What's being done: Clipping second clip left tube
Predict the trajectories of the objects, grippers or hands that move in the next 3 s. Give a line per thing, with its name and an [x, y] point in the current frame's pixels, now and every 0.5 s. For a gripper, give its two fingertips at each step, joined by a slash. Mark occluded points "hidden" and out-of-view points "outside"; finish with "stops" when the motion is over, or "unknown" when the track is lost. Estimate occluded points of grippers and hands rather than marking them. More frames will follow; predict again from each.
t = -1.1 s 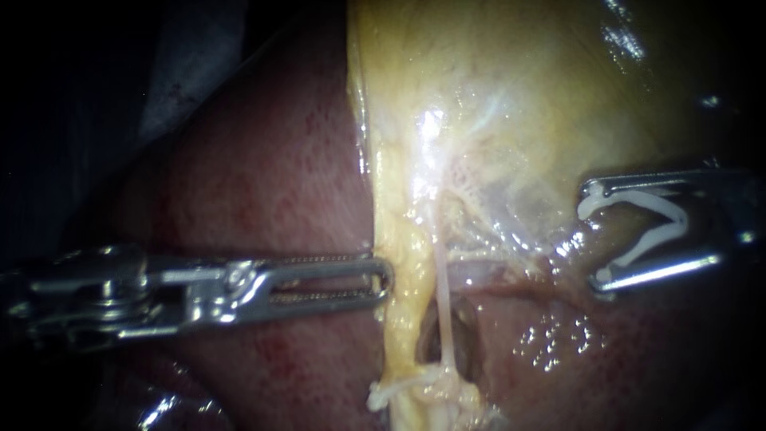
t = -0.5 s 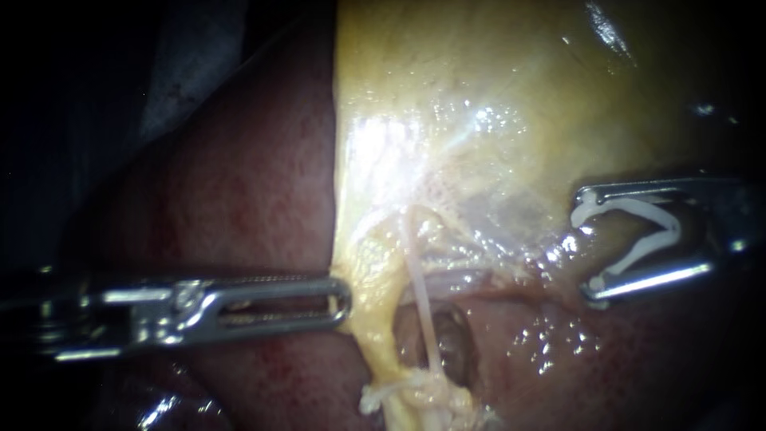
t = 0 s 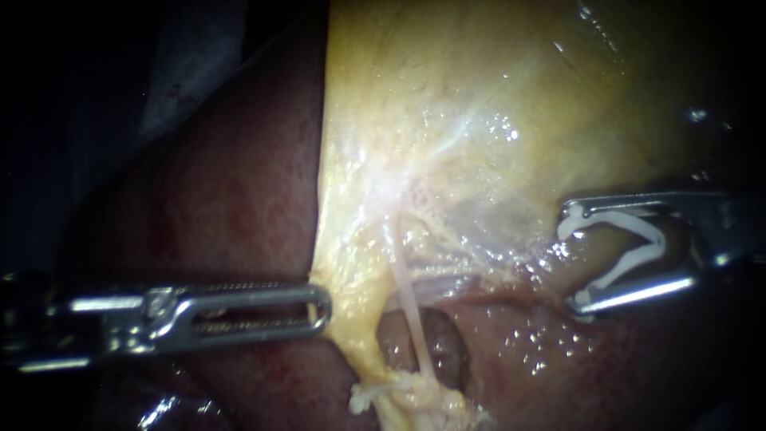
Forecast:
white surgical clip: [614, 255] [532, 295] [450, 336] [421, 352] [402, 365] [377, 381] [374, 390]
left gripper: [329, 306]/[326, 312] [332, 307]/[328, 312] [335, 308]/[330, 312] [337, 310]/[332, 315] [340, 312]/[335, 317] stops
right gripper: [563, 207]/[570, 311] [484, 254]/[488, 351] [406, 302]/[407, 391] [385, 321]/[372, 406] [369, 335]/[353, 415] [336, 353]/[340, 425] [334, 379]/[338, 404]

